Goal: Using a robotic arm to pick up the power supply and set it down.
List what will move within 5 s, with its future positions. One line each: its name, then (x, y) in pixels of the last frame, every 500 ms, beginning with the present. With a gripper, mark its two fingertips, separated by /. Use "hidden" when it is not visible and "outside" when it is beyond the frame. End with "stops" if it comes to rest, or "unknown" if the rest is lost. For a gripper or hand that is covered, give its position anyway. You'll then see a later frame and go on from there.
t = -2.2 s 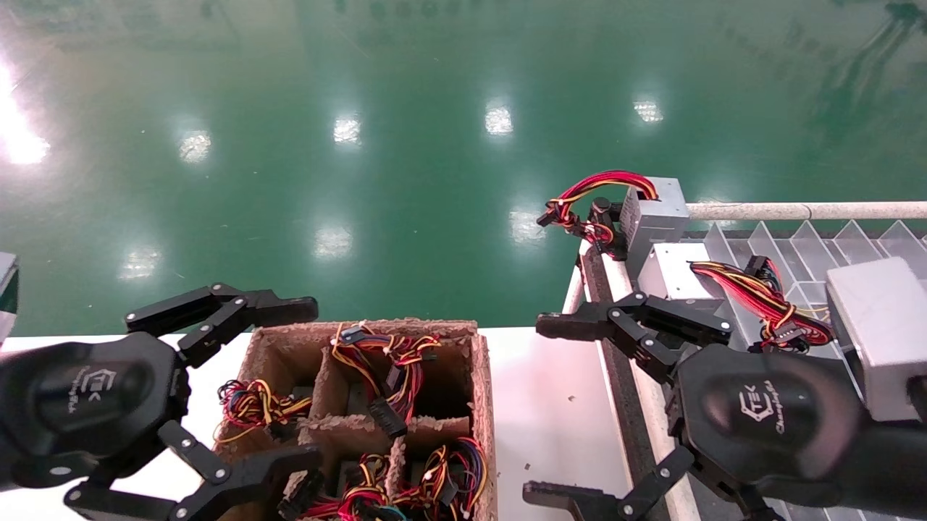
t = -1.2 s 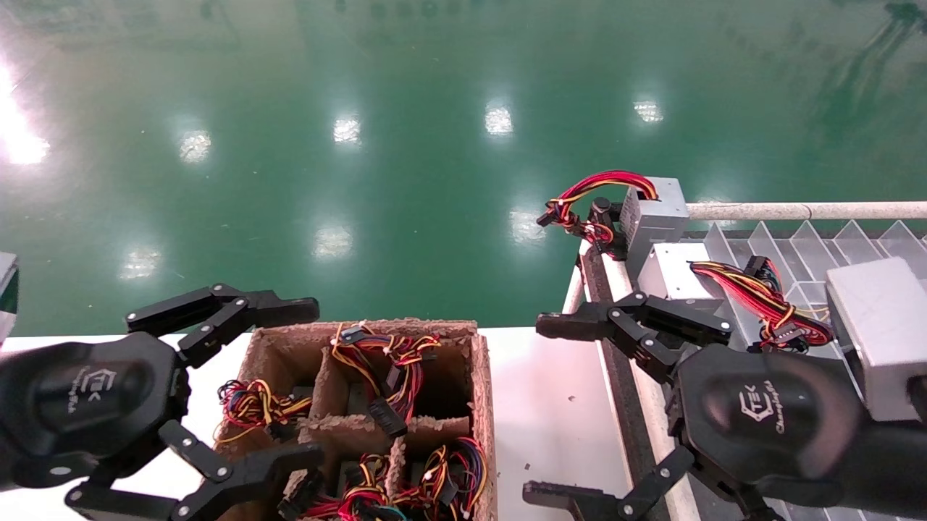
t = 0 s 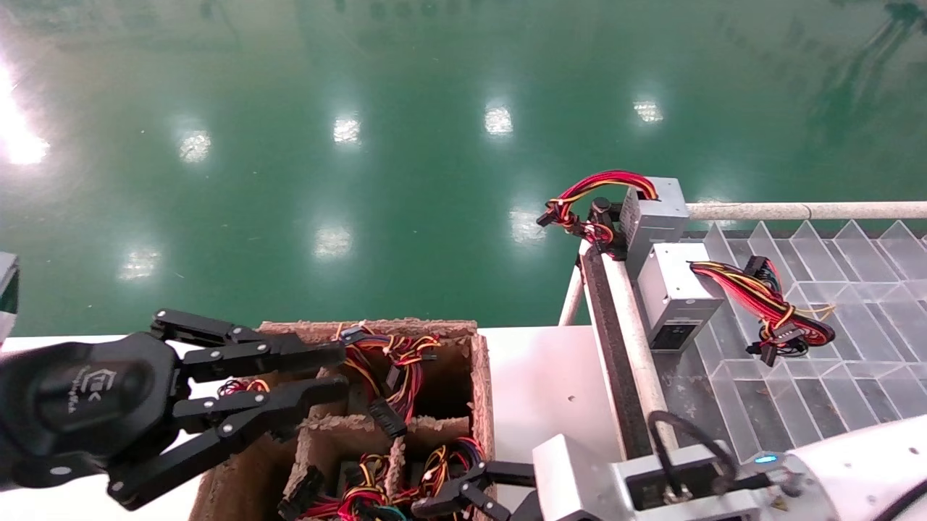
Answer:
grey power supply with coloured cables: hidden hidden hidden hidden (374, 510) (367, 508) (408, 489) (486, 454) (563, 419) (653, 390) (740, 367)
robot's left gripper: (345, 394)/(342, 350) (346, 376)/(345, 366) stops
robot's right gripper: outside outside outside outside outside outside outside (554, 456)/(550, 440) (754, 344)/(747, 333) (848, 276)/(845, 271) outside/(926, 262)

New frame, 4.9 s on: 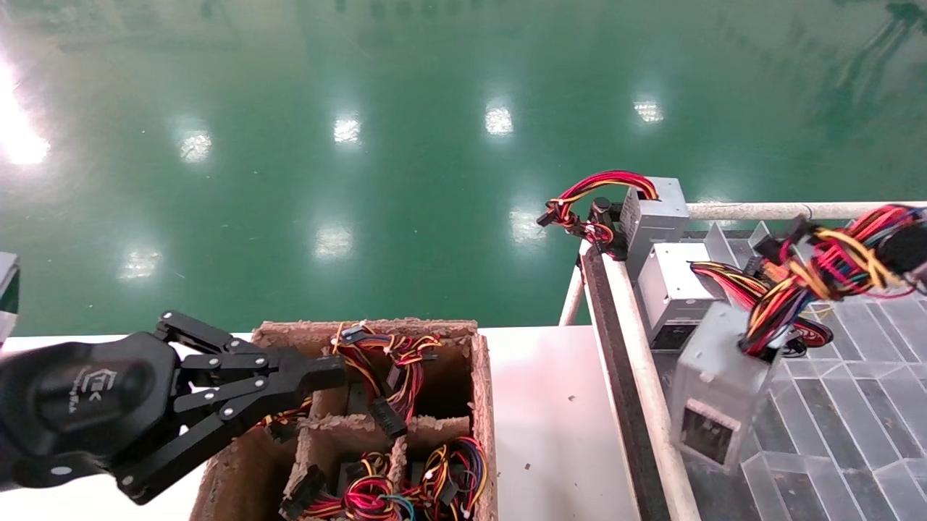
grey power supply with coloured cables: (731, 369) (772, 359) (720, 344) (691, 327) (691, 344) (714, 347) (716, 355) (724, 345) (717, 341) stops
robot's right gripper: (913, 267)/(912, 264) outside (875, 237)/(874, 236) (807, 229)/(807, 228) (801, 248)/(801, 247) (845, 256)/(846, 255) (878, 272)/(878, 272) (872, 235)/(872, 234) (836, 236)/(837, 235) (854, 253)/(854, 252) (862, 239)/(865, 236)

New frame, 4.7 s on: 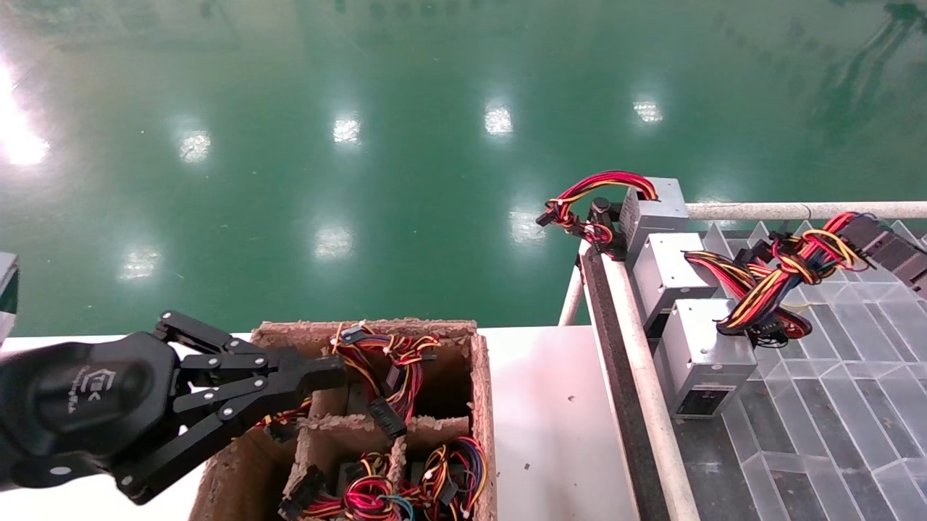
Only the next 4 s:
robot's left gripper: (346, 375)/(346, 368) (346, 375)/(346, 368) (346, 375)/(346, 368) (346, 375)/(346, 368) (346, 375)/(346, 368) (346, 375)/(346, 368) (346, 375)/(346, 368) (346, 377)/(345, 365) (344, 398)/(341, 347)
robot's right gripper: (862, 247)/(863, 247) (851, 242)/(856, 237) (830, 267)/(844, 247) (853, 290)/(874, 259) (862, 252)/(883, 214) (783, 273)/(796, 224) (701, 326)/(708, 259) (633, 395)/(636, 302) (575, 478)/(577, 352)

